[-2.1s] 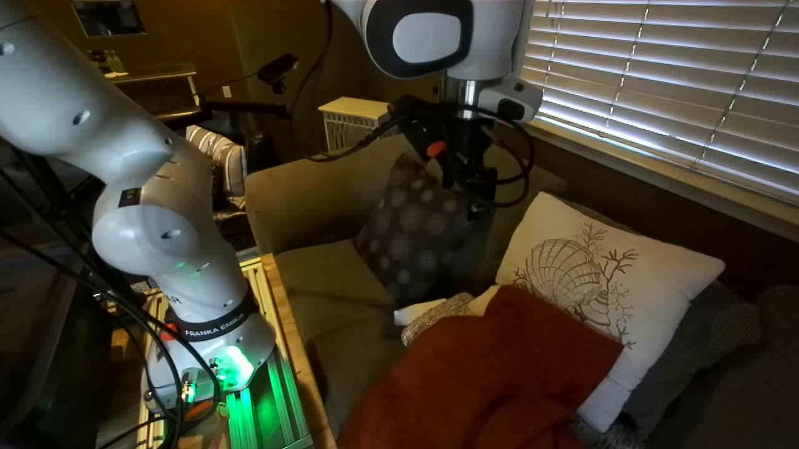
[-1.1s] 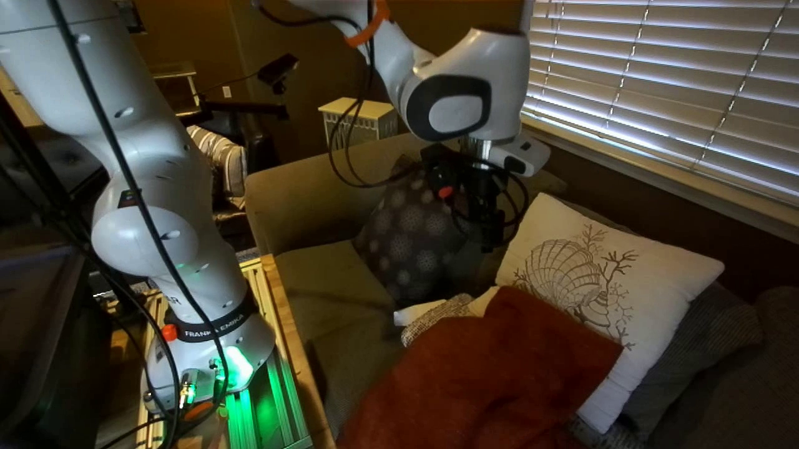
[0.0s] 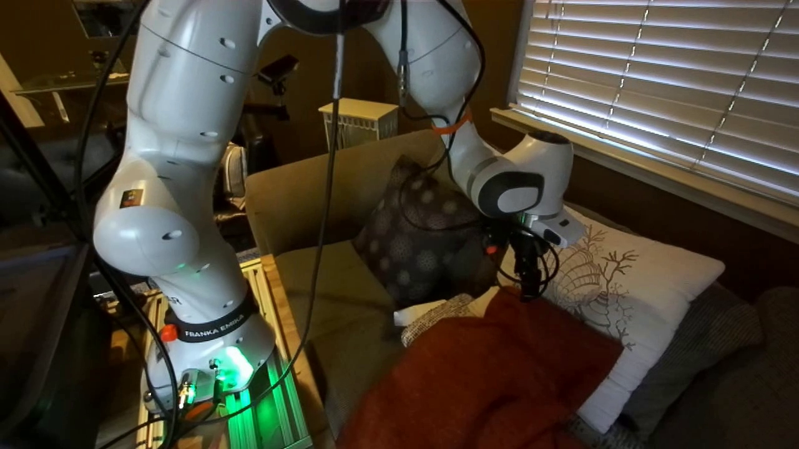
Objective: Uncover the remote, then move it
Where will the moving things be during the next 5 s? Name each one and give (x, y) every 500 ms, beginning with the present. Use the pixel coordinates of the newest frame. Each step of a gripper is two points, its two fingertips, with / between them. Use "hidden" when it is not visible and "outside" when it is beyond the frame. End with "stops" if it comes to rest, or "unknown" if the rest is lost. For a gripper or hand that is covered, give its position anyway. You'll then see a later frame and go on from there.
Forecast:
rust-red blanket: (484, 379) (484, 379) (484, 379) (484, 380) (484, 382) (484, 388) (481, 398) (478, 403) (474, 407) stops
gripper: (526, 299)/(520, 273) (527, 312)/(523, 287) (527, 318)/(524, 295) (520, 319)/(518, 308) (513, 321)/(513, 319) (526, 356)/(524, 355) (532, 402)/(530, 400) (542, 426)/(540, 424) (539, 421)/(538, 420) (566, 436)/(564, 434) outside

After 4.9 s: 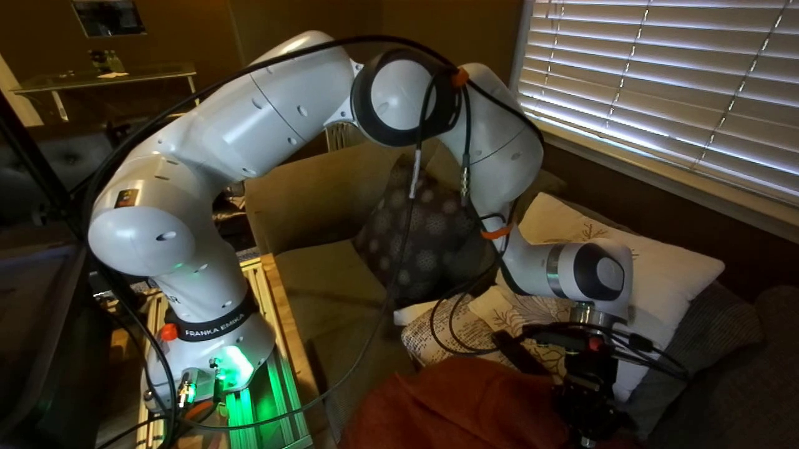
gripper: outside outside/(592, 447) (601, 415)/(561, 388) (520, 368)/(501, 337) (499, 334)/(496, 304) (504, 322)/(511, 294) (508, 335)/(518, 309) (506, 337)/(517, 312) (500, 349)/(509, 324) (511, 359)/(518, 335) (512, 363)/(517, 340)

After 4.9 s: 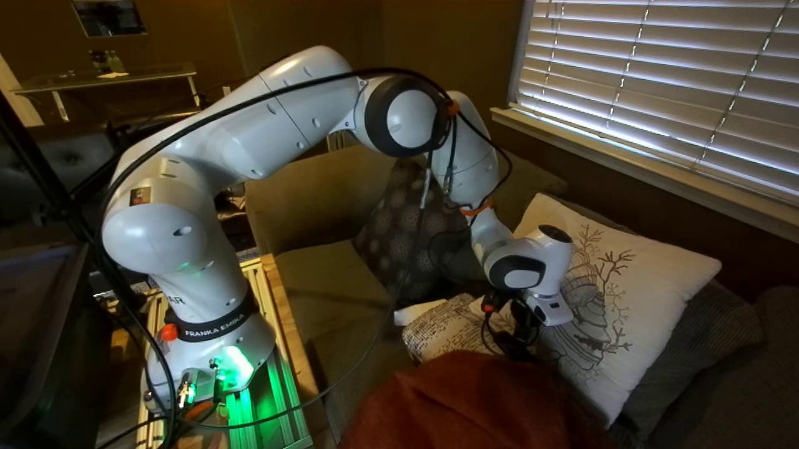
black remote control: (516, 350) (516, 350) (516, 350) (516, 350) (516, 350) (503, 346) (484, 341) (461, 335) (450, 329) (450, 324) (449, 320)
gripper: (513, 362)/(518, 338) (510, 362)/(514, 344) (507, 361)/(512, 346) (505, 366)/(512, 349) (506, 363)/(510, 350) (496, 357)/(501, 344) (468, 345)/(472, 332) (445, 341)/(445, 328) (442, 339)/(437, 329) (448, 336)/(437, 325) (446, 332)/(432, 323)

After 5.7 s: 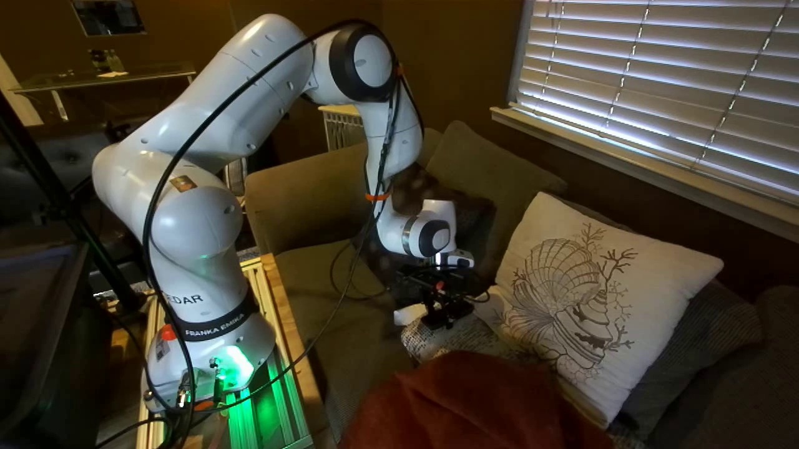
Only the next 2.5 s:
gripper: (449, 327)/(433, 320) (458, 323)/(434, 312) (455, 320)/(431, 306) (466, 301)/(443, 282) (482, 285)/(463, 260) (491, 287)/(478, 256)

